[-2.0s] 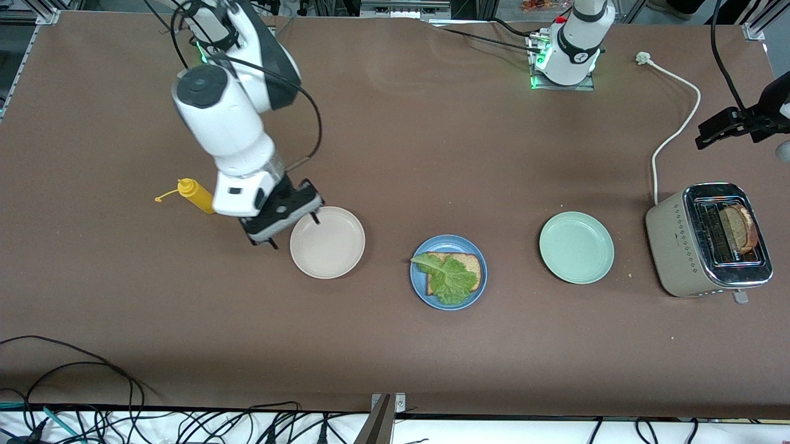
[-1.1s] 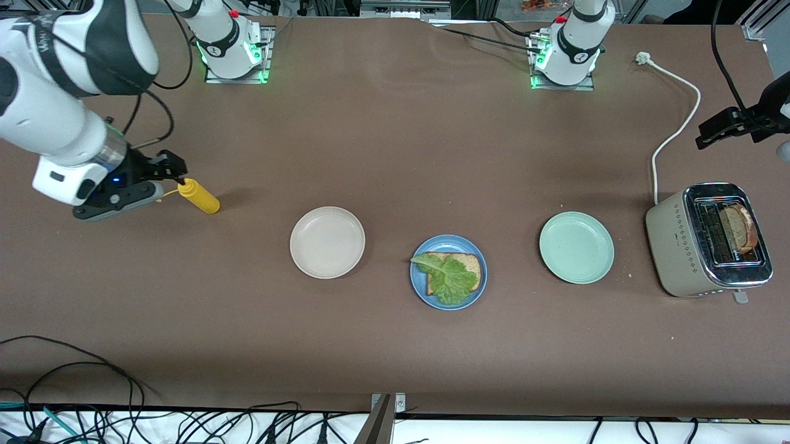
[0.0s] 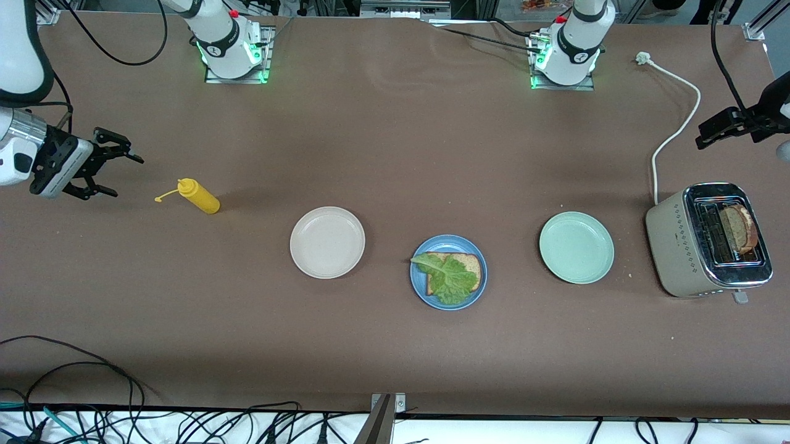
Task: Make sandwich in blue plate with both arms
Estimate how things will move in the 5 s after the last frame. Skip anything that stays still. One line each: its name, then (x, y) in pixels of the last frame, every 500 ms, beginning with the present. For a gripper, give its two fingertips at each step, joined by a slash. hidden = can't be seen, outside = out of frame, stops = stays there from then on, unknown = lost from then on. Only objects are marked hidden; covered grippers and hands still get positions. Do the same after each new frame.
yellow mustard bottle: (197, 195) (197, 195) (197, 195) (197, 195) (197, 195) (197, 195) (197, 195) (198, 199) (204, 212) (226, 234) (265, 254)
robot's right gripper: (117, 193)/(141, 162) (135, 191)/(149, 157) (152, 192)/(160, 158) (169, 192)/(174, 159) (174, 202)/(178, 169) (186, 209)/(188, 177) (198, 214)/(200, 181) (205, 208)/(206, 188) (210, 210)/(210, 205) (232, 235)/(232, 229) (267, 256)/(268, 250)

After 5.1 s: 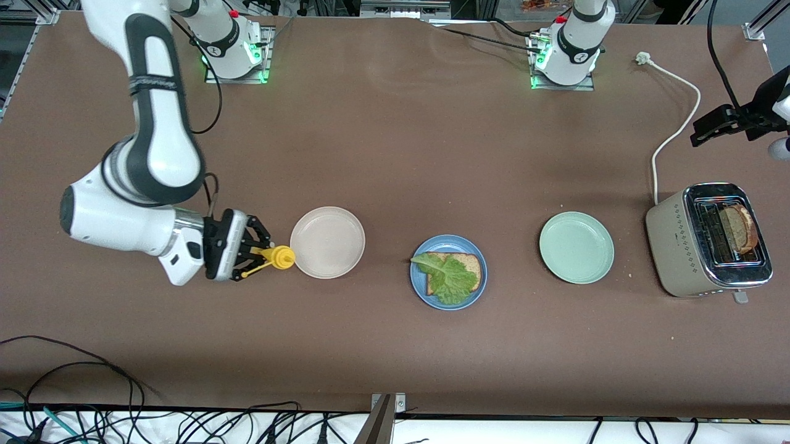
yellow mustard bottle: (279, 258) (319, 260) (341, 251) (356, 248) (372, 259) (376, 261) (380, 264) (377, 260) (354, 239) (291, 224) (247, 220)
robot's left gripper: (694, 141)/(746, 136) (694, 141)/(745, 136) (694, 141)/(745, 136) (694, 141)/(745, 136) (694, 141)/(746, 135) (695, 141)/(746, 135) (695, 141)/(746, 135) (695, 141)/(746, 135) (694, 141)/(745, 136) (683, 163)/(731, 157) (705, 194)/(749, 188)
robot's right gripper: (278, 258)/(280, 252) (308, 261)/(311, 256) (343, 255)/(345, 251) (354, 254)/(356, 250) (370, 266)/(371, 263) (379, 269)/(380, 267) (379, 269)/(380, 268) (380, 270)/(380, 269) (355, 242)/(356, 241) (290, 225)/(291, 223) (241, 220)/(241, 219)

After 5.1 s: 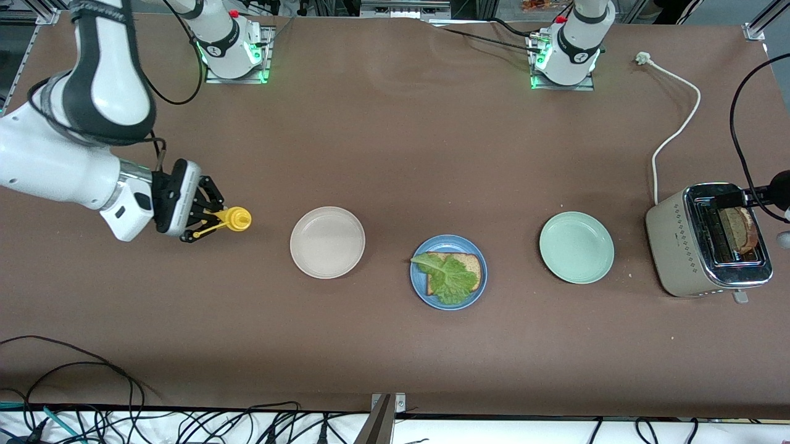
yellow mustard bottle: (235, 218) (216, 208) (210, 204) (211, 202) (215, 202) (224, 205) stops
brown bread slice: (737, 229) (737, 229) (737, 229) (737, 229) (737, 229) (740, 226) (750, 214) (756, 206) (736, 211) (671, 226) (586, 243)
robot's left gripper: (712, 202)/(755, 196) (717, 212)/(762, 207) (725, 215)/(767, 210) (724, 215)/(758, 212) (736, 214)/(741, 213) (740, 213)/(744, 213) (764, 193)/(768, 193) (770, 177)/(774, 177) (756, 181)/(760, 181) (687, 205)/(691, 206) (598, 215)/(601, 215)
robot's right gripper: (235, 221)/(236, 219) (222, 210)/(222, 208) (218, 203)/(218, 202) (220, 199)/(219, 198) (223, 200)/(223, 199) (233, 205)/(233, 203) (232, 207)/(232, 204) (233, 211)/(233, 203) (228, 222)/(226, 194) (208, 221)/(205, 190) (153, 217)/(149, 183)

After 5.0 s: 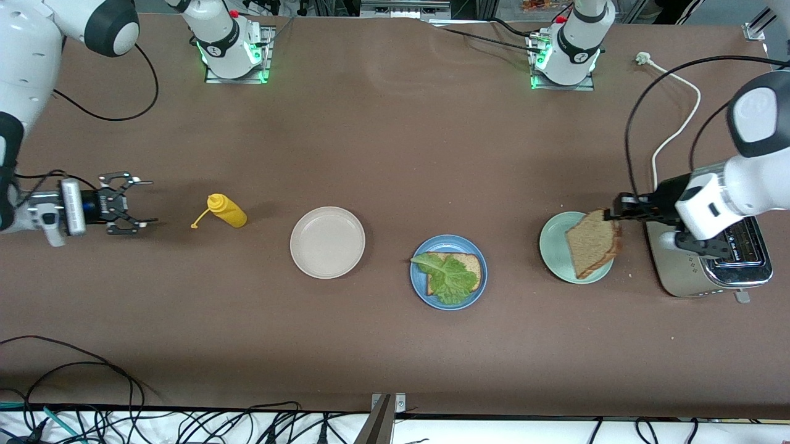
brown bread slice: (592, 243) (509, 245) (460, 251) (441, 263) (440, 268) stops
robot's left gripper: (606, 215)/(609, 216) (522, 220)/(524, 221) (471, 230)/(473, 230) (450, 242)/(452, 243) (455, 249)/(457, 250) (461, 253)/(466, 254) (471, 259)/(484, 259) (485, 260)/(506, 263) (513, 253)/(537, 261) (577, 227)/(612, 241) (650, 183)/(698, 199)
robot's right gripper: (160, 217)/(155, 183) (106, 206)/(105, 171) (61, 183)/(81, 149) (75, 183)/(103, 153) (80, 190)/(112, 161) (102, 198)/(136, 172) (80, 182)/(124, 160) (76, 194)/(124, 180) (76, 195)/(125, 184) (71, 191)/(121, 187) (57, 188)/(107, 187)

